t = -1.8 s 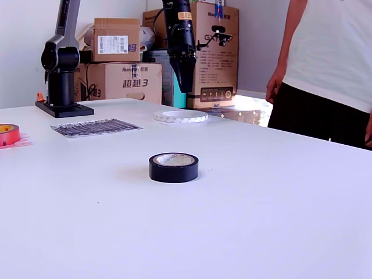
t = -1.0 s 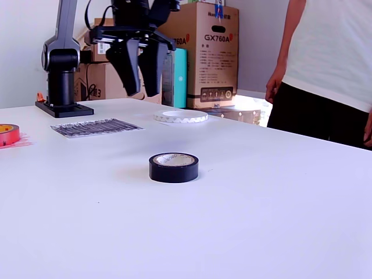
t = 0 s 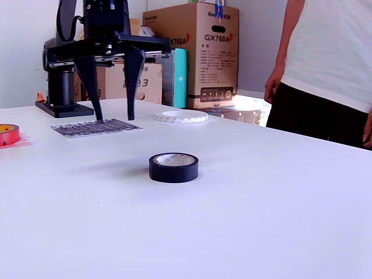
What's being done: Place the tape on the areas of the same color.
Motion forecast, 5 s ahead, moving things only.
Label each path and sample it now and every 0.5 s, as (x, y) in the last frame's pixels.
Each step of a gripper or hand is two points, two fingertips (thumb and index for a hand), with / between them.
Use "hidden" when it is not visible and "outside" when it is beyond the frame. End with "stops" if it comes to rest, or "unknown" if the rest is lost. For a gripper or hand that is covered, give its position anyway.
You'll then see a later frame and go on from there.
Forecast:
black tape roll: (174, 168) (174, 168) (174, 168) (174, 168) (172, 168) (166, 168) (160, 164) (144, 129) (123, 87) (114, 99) (107, 109)
black robot gripper: (100, 121)/(131, 120) (118, 141)/(150, 137) (137, 153)/(168, 148) (144, 155)/(174, 151) (135, 160)/(162, 157) (135, 166)/(154, 163) (132, 166)/(146, 164) (118, 130)/(131, 129) (100, 88)/(111, 88) (97, 101)/(106, 101) (96, 112)/(103, 111)

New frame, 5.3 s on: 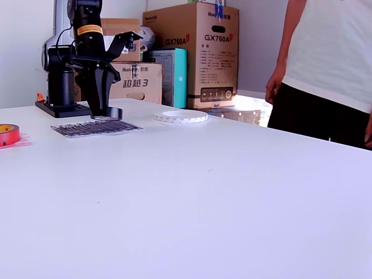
black tape roll: (106, 113) (111, 115) (107, 115) (101, 119) (97, 121) (99, 123) stops
black robot gripper: (97, 116)/(103, 115) (102, 117)/(108, 116) (98, 118)/(104, 117) (92, 121)/(98, 120) (88, 121)/(95, 121) (84, 115)/(96, 116) (85, 105)/(100, 107) (100, 40)/(113, 44) (103, 7)/(114, 8) (95, 12)/(106, 8) (87, 19)/(99, 9)
human hand on the left: (271, 99)/(273, 105) (271, 99)/(273, 105) (271, 99)/(273, 105) (271, 99)/(273, 105) (272, 99)/(273, 105) (272, 99)/(273, 105) (273, 99)/(273, 105) (273, 99)/(274, 105) (272, 99)/(273, 104) (270, 98)/(271, 103) (266, 95)/(267, 100)

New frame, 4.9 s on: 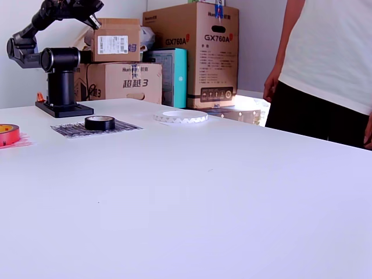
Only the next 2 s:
black robot gripper: (88, 17)/(100, 8) (85, 25)/(99, 15) (86, 32)/(100, 21) (87, 41)/(101, 30) (87, 55)/(100, 44)
human hand on the left: (269, 98)/(270, 103) (245, 95)/(247, 99) (208, 105)/(208, 109) (182, 107)/(178, 111) (175, 107)/(169, 111)
human hand on the right: (364, 143)/(367, 149) (343, 136)/(346, 140) (308, 110)/(311, 115) (280, 85)/(282, 92) outside

